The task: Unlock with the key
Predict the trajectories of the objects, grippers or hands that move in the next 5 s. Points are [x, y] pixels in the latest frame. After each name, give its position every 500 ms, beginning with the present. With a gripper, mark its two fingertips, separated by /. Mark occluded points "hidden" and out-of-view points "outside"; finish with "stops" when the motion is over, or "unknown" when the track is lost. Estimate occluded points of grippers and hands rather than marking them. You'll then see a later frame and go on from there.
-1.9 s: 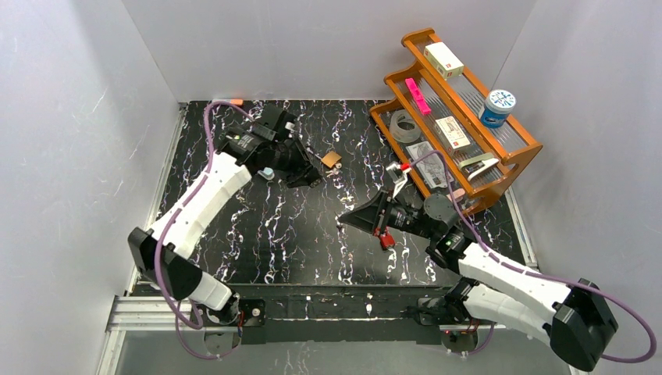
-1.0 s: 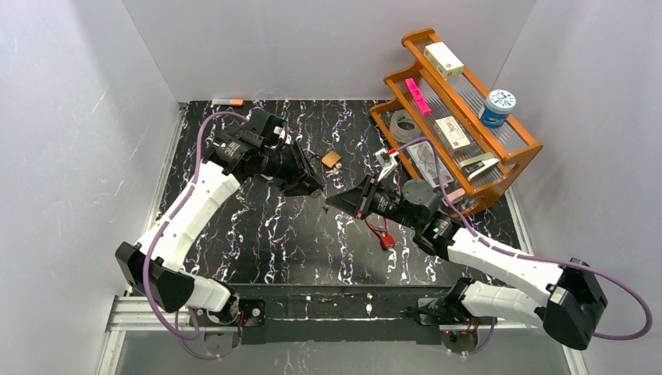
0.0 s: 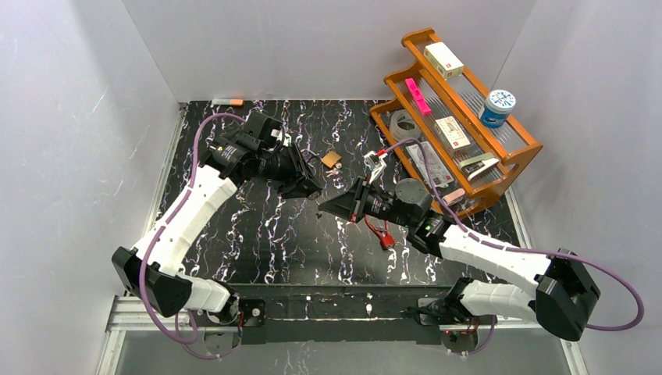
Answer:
black cable padlock: [313, 176] [313, 175] [312, 174] [311, 172] [309, 170] [306, 168] [302, 168] [300, 167] stops
small key: [319, 211] [318, 210] [318, 209] [316, 206] [315, 202] [310, 196] [303, 188] hidden hidden hidden hidden
robot's left gripper: [313, 193]/[320, 187] [313, 192]/[320, 187] [312, 193]/[319, 188] [313, 193]/[319, 187] [311, 186]/[317, 181] [304, 179]/[309, 173] [296, 174]/[302, 168] stops
robot's right gripper: [321, 205]/[321, 205] [319, 203]/[319, 203] [320, 202]/[320, 202] [318, 202]/[318, 202] [317, 195]/[317, 195] [310, 188]/[310, 188] [303, 181]/[303, 181] [304, 181]/[304, 181] [299, 176]/[299, 176] stops

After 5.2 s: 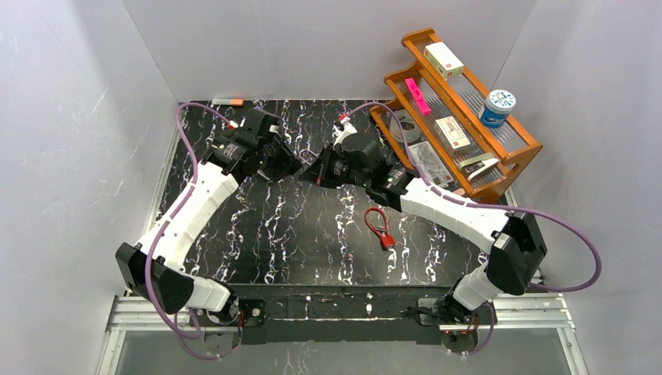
robot's left gripper: [295, 171]/[301, 164] [291, 170]/[297, 164] [291, 172]/[297, 166] [295, 174]/[302, 168] [294, 174]/[301, 168] [296, 175]/[302, 169] [298, 176]/[304, 170] [298, 176]/[304, 170] [304, 176]/[310, 170] [307, 179]/[312, 173] [309, 180]/[313, 172]
robot's right gripper: [302, 176]/[302, 176] [297, 175]/[297, 175] [298, 177]/[298, 177] [303, 179]/[303, 179] [302, 179]/[302, 179] [302, 179]/[302, 179] [306, 179]/[306, 179] [307, 178]/[307, 178] [313, 176]/[313, 176] [316, 179]/[316, 179] [319, 176]/[319, 176]

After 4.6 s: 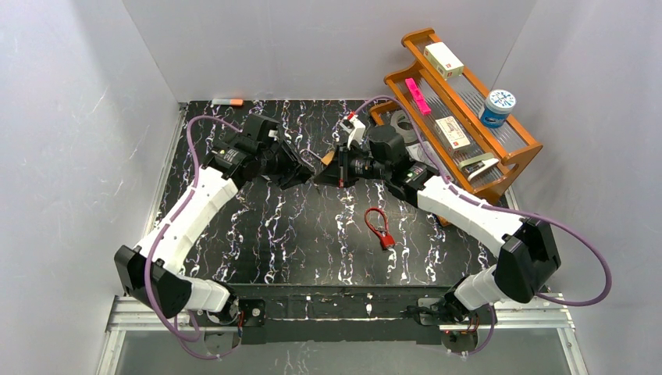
black cable padlock: [307, 168] [307, 171] [306, 175] [304, 178] [301, 181] [303, 183] [304, 184] [304, 184] [304, 185] [301, 183] [297, 180]
robot's left gripper: [307, 179]/[312, 173] [309, 180]/[313, 172] [310, 184]/[313, 176] [310, 187]/[313, 178] [302, 188]/[305, 180] [297, 192]/[300, 184] [304, 192]/[308, 184] [306, 192]/[309, 184] [305, 193]/[308, 185] [303, 190]/[306, 181] [299, 186]/[301, 178]
robot's right gripper: [316, 179]/[316, 179] [320, 176]/[320, 176] [321, 181]/[321, 181] [322, 185]/[322, 185] [322, 186]/[322, 186] [322, 191]/[322, 191] [316, 190]/[316, 190] [316, 189]/[316, 189] [315, 191]/[315, 191] [310, 187]/[310, 187] [305, 184]/[305, 184]

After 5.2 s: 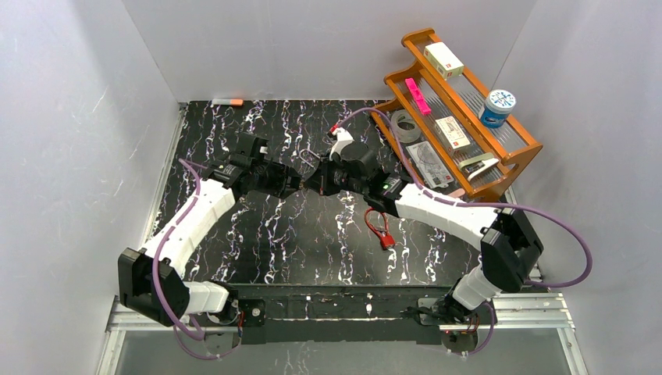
black cable padlock: [296, 179] [296, 179] [297, 179] [295, 179] [292, 178] [296, 178] [307, 177] [315, 173] [315, 164] [317, 158] [322, 158]
small key: [305, 187] [307, 187] [309, 187] [305, 186] [301, 186] [304, 189] [317, 196] [326, 200] [333, 199] [339, 200] [345, 202]
robot's left gripper: [299, 186]/[301, 177] [299, 186]/[301, 178] [302, 184]/[303, 175] [298, 185]/[300, 176] [296, 185]/[298, 176] [294, 185]/[297, 177] [306, 190]/[310, 182] [298, 180]/[301, 172] [296, 174]/[300, 167] [324, 173]/[327, 166] [328, 178]/[329, 171]
robot's right gripper: [305, 184]/[305, 184] [306, 185]/[306, 185] [309, 181]/[309, 181] [304, 183]/[304, 183] [302, 184]/[302, 184] [300, 185]/[300, 185] [316, 194]/[316, 194] [319, 189]/[319, 189] [319, 199]/[319, 199] [342, 193]/[342, 193] [347, 193]/[347, 193]

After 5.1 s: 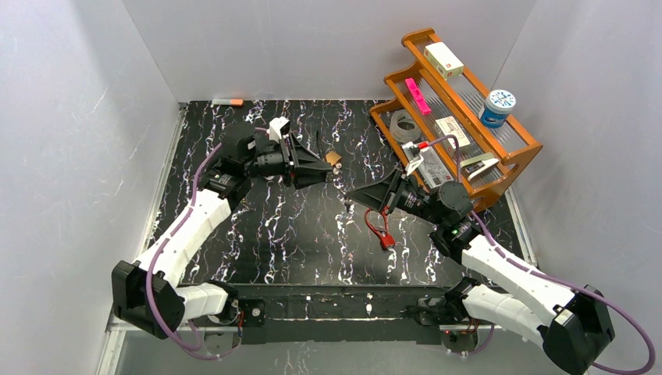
black cable padlock: [323, 157] [323, 157] [323, 157] [321, 167] [316, 196] [311, 224] [309, 222] [309, 221] [309, 221] [314, 223] [327, 223]
robot's left gripper: [328, 175]/[329, 169] [328, 176]/[329, 169] [328, 175]/[329, 169] [327, 178]/[328, 172] [319, 214]/[324, 210] [304, 231]/[316, 229] [301, 214]/[316, 212] [309, 214]/[319, 214] [313, 214]/[318, 214] [316, 216]/[316, 216] [339, 206]/[339, 206]

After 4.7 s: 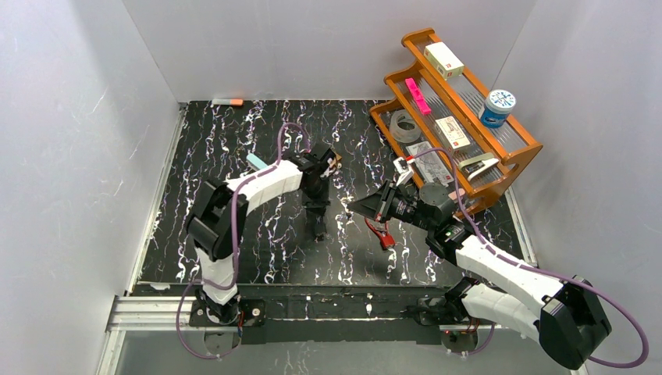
black cable padlock: [319, 226] [335, 221] [324, 201] [330, 205] [337, 211] [342, 218] [340, 216] [337, 213] [339, 210] [344, 204] [340, 215]
small key: [349, 210] [356, 210] [360, 211] [359, 213] [359, 213] [357, 211] [349, 215] [344, 212] [348, 210] [361, 205] [366, 216]
robot's left gripper: [325, 214]/[325, 214] [342, 216]/[342, 216] [331, 200]/[331, 200] [324, 222]/[324, 222] [342, 222]/[342, 222] [347, 230]/[347, 230] [340, 222]/[346, 229] [338, 221]/[343, 225] [338, 216]/[338, 216] [346, 208]/[346, 208] [327, 216]/[340, 213]
robot's right gripper: [349, 205]/[349, 205] [356, 203]/[356, 203] [363, 206]/[363, 206] [361, 209]/[361, 209] [360, 209]/[360, 209] [359, 205]/[359, 205] [347, 212]/[347, 212] [342, 210]/[342, 210] [349, 204]/[349, 204] [363, 202]/[363, 202] [368, 211]/[368, 211]

